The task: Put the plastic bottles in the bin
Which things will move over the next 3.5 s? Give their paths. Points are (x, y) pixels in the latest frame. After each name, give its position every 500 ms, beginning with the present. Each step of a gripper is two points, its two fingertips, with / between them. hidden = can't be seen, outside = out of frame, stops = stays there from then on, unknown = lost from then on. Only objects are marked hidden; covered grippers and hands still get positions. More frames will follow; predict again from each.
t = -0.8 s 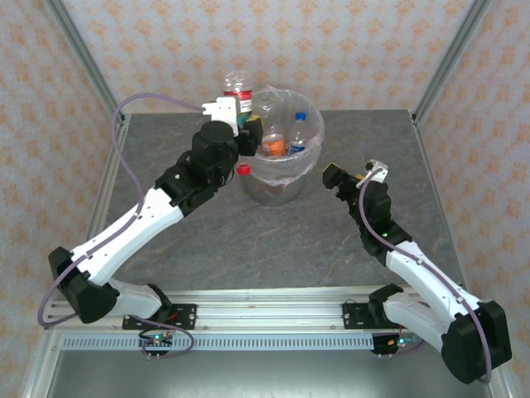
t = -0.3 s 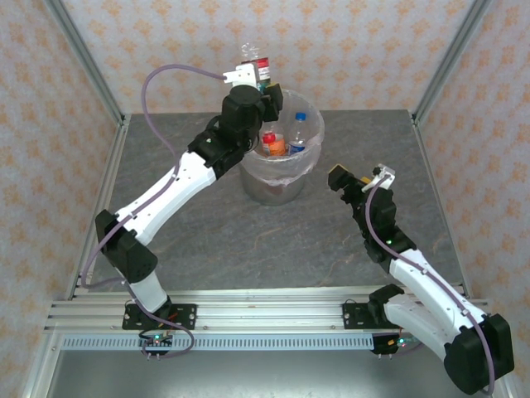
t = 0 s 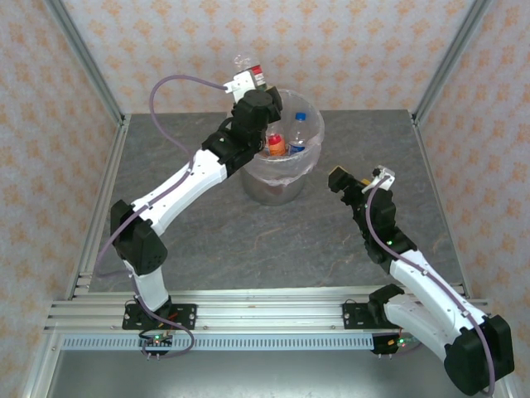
clear bottle with red label: (260, 93) (271, 135) (284, 136) stops
robot's left gripper: (250, 97)/(268, 90) (244, 104)/(275, 89) (232, 103)/(265, 91) (177, 125)/(210, 111) (122, 170)/(153, 151) (124, 206)/(152, 191) (147, 193)/(176, 186) (152, 191)/(180, 185)
robot's right gripper: (339, 168)/(362, 180) (339, 169)/(363, 181) (344, 168)/(368, 182) (355, 170)/(380, 186) (380, 174)/(404, 194) (395, 182)/(419, 202) (378, 184)/(405, 197) (365, 182)/(392, 191)

